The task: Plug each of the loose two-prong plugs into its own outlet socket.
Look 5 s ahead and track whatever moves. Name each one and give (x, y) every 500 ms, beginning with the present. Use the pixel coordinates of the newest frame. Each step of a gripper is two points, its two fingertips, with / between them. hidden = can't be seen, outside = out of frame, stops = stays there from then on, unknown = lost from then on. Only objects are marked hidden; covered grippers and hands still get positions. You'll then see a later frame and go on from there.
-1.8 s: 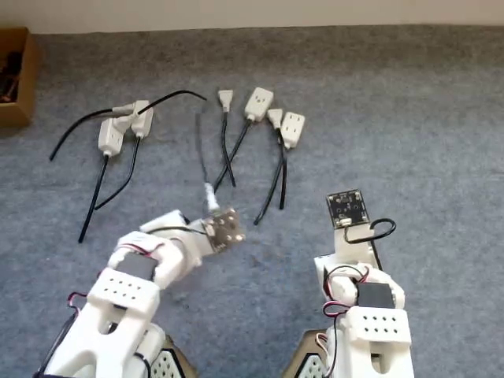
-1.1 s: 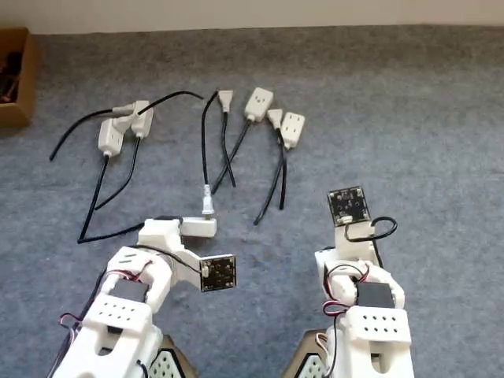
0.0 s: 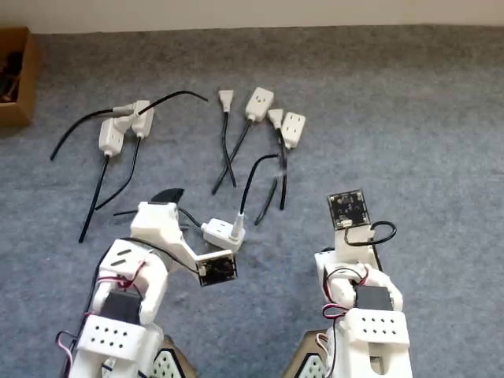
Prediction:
white outlet socket with black cord: (224, 235) (223, 239) (223, 239) (223, 239) (223, 241) (224, 244) (218, 252) (217, 254) (223, 253) (231, 245) (235, 235)
white two-prong plug with black cord: (238, 226) (232, 244) (233, 240) (233, 240) (232, 243) (228, 249) (221, 272) (219, 278) (223, 277) (233, 269) (211, 222)
left gripper: (184, 189)/(189, 228) (162, 199)/(187, 231) (159, 204)/(195, 230) (173, 201)/(203, 231) (200, 206)/(201, 240) (208, 216)/(205, 245) (212, 204)/(209, 232) (200, 221)/(196, 252) (204, 235)/(197, 264) (219, 231)/(212, 255) (182, 189)/(184, 207)

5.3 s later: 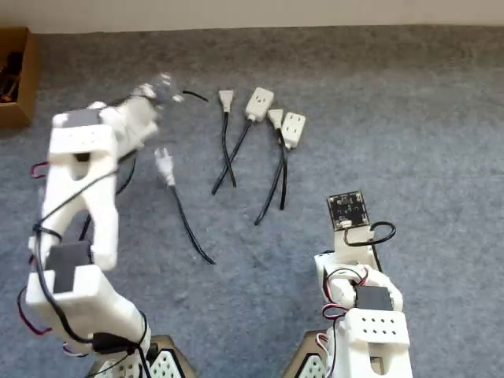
white outlet socket with black cord: hidden hidden (160, 131) (215, 215) (206, 290) (210, 291) (214, 272) (216, 272) hidden hidden hidden
left gripper: (121, 137)/(132, 153) (116, 128)/(126, 143) (144, 128)/(153, 144) (198, 207)/(201, 227) (191, 281)/(191, 302) (195, 281)/(196, 303) (192, 253)/(197, 276) (177, 226)/(189, 251) (203, 263)/(208, 293) (201, 252)/(206, 278) (199, 258)/(204, 281)

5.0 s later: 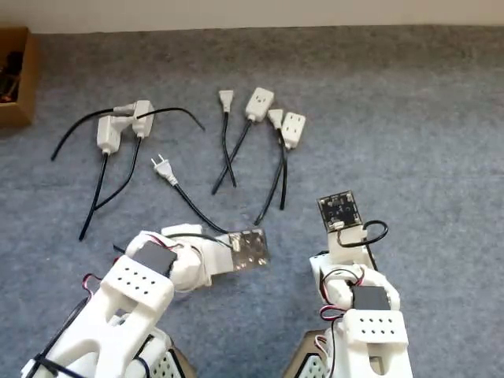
white outlet socket with black cord: hidden hidden (213, 262) (213, 247) stops
white two-prong plug with black cord: (165, 171) (165, 171) (165, 171) (165, 171) (169, 169) (174, 167) (179, 164) hidden hidden hidden hidden
left gripper: (199, 258)/(204, 281) (194, 257)/(200, 280) (186, 251)/(195, 273) (169, 224)/(183, 245) (167, 204)/(183, 218) (169, 187)/(186, 192) (171, 170)/(188, 166) (173, 146)/(189, 150) (187, 146)/(201, 158) (272, 249)/(272, 267) (298, 258)/(298, 297)
right gripper: (335, 251)/(345, 250) (335, 251)/(345, 250) (335, 251)/(345, 250) (335, 251)/(345, 250) (335, 252)/(345, 250) (335, 253)/(344, 251) (335, 253)/(344, 252) (334, 254)/(344, 252) (353, 255)/(362, 254) (400, 282)/(409, 285) (411, 291)/(421, 295)

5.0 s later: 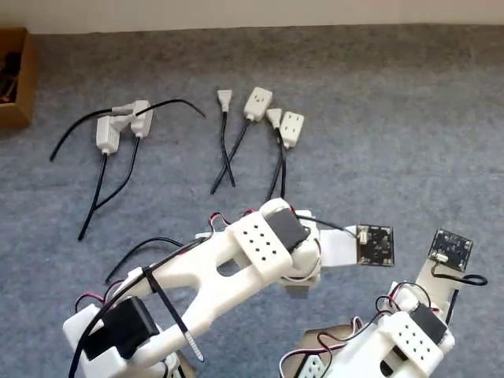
left gripper: (298, 258)/(298, 297) (177, 235)/(197, 248) (106, 225)/(139, 223) (109, 232)/(143, 230) stops
right gripper: (411, 291)/(421, 295) (359, 264)/(377, 263) (316, 248)/(339, 247) (295, 250)/(317, 257) (294, 254)/(310, 270) (296, 254)/(310, 270) (295, 243)/(309, 259) (298, 241)/(312, 257) (298, 242)/(310, 257) (300, 243)/(311, 256) (304, 243)/(316, 256)

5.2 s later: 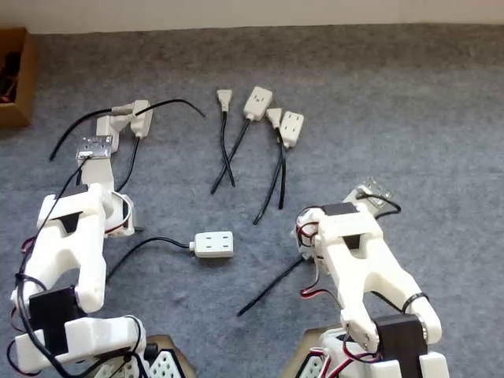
white two-prong plug with black cord: (313, 250) hidden hidden hidden hidden hidden hidden hidden hidden (221, 229) (215, 235)
left gripper: (109, 232)/(143, 229) (109, 232)/(143, 229) (83, 175)/(143, 181) (106, 183)/(178, 207) (124, 193)/(199, 223) (136, 191)/(209, 226) (140, 193)/(208, 226) (134, 195)/(196, 220) (112, 198)/(165, 206) (107, 198)/(159, 203) (107, 198)/(159, 203)
right gripper: (306, 243)/(317, 255) (301, 245)/(317, 239) (264, 214)/(278, 204) (219, 259)/(228, 245) (216, 259)/(225, 246) (218, 248)/(228, 235) (214, 245)/(224, 232) (214, 239)/(224, 227) (220, 227)/(232, 217) (216, 231)/(229, 222) (208, 238)/(222, 228)

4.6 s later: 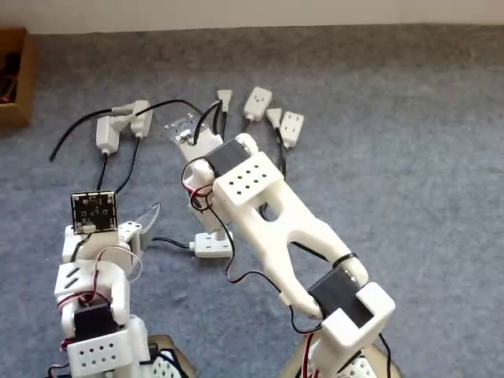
white two-prong plug with black cord: (221, 229) (214, 237) (210, 241) (210, 239) (209, 241) (209, 242) (209, 243) (209, 243) (209, 243) (210, 243) (214, 240)
left gripper: (107, 198)/(159, 203) (107, 198)/(159, 203) (107, 198)/(159, 203) (107, 198)/(159, 203) (107, 198)/(159, 203) (111, 198)/(164, 204) (116, 197)/(169, 205) (128, 198)/(180, 222) (150, 205)/(193, 250) (180, 229)/(201, 272) (200, 230)/(212, 275)
right gripper: (214, 233)/(228, 224) (207, 239)/(220, 230) (203, 242)/(216, 233) (204, 241)/(217, 232) (202, 243)/(217, 233) (208, 224)/(226, 211) (214, 204)/(236, 190) (270, 212)/(296, 201) (342, 238)/(368, 231) (334, 256)/(358, 248) (332, 252)/(356, 245)

